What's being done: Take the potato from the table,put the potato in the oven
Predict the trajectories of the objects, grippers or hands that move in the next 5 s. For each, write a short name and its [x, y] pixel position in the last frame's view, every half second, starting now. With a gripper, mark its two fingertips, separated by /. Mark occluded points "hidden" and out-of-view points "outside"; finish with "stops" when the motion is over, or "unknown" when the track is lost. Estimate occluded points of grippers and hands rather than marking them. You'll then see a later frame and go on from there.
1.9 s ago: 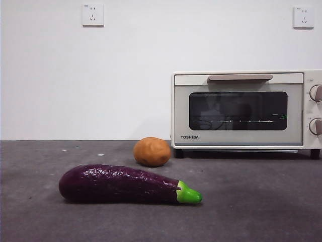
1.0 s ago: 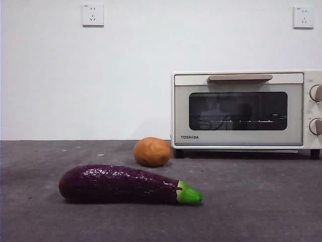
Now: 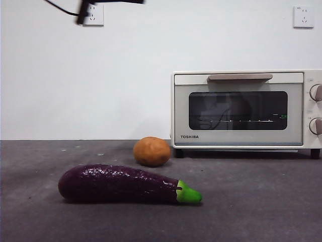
oven door with glass window: [238, 109] [238, 109] [238, 109] [238, 109] [238, 109] [240, 109] [244, 112] [249, 121] [252, 144] [252, 150] [252, 150]
left gripper: [144, 3]/[144, 1] [195, 27]/[196, 24] [211, 42]/[212, 39] [219, 64]/[221, 62] [224, 75]/[226, 73] [227, 76]/[229, 74] [237, 87]/[239, 84] [239, 111]/[243, 108] [239, 125]/[242, 123] [244, 127]/[247, 125] [245, 71]/[248, 68]

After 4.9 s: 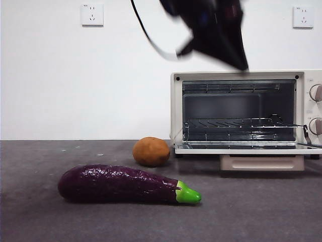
brown potato: [152, 152] [152, 152] [152, 152] [152, 152] [152, 152] [152, 152] [151, 151] [148, 137] [141, 110] [157, 36] [236, 25]
right gripper: outside outside outside outside [118, 30]/[157, 39] [112, 106]/[154, 109] [120, 146]/[160, 139] [127, 143]/[162, 136] [128, 120]/[157, 117] [110, 63]/[140, 70] outside

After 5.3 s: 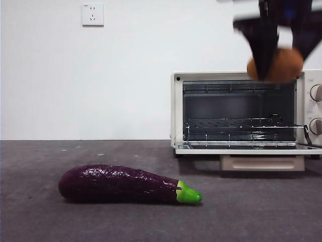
brown potato: [275, 66] [259, 81] [243, 107] [240, 111] [233, 112] [233, 112] [233, 112] [233, 112] [233, 111] [232, 107] [228, 105]
oven door with glass window: [252, 150] [252, 150] [252, 150] [252, 150] [252, 150] [252, 150] [252, 150] [252, 150] [253, 147] [251, 132] [245, 113]
left gripper: outside outside outside outside outside [129, 33]/[131, 30] [149, 132]/[152, 129] [167, 158]/[170, 156] [178, 158]/[181, 155] [181, 139]/[182, 136] [188, 104]/[189, 102]
right gripper: [262, 81]/[297, 68] [244, 92]/[275, 87] [229, 116]/[260, 111] [223, 123]/[262, 121] [248, 96]/[301, 93] outside outside outside outside outside outside

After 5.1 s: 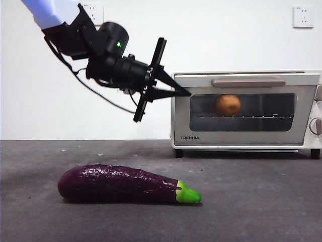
left gripper: [190, 96]/[191, 94] [192, 77]/[192, 75] outside outside outside outside outside outside outside outside outside

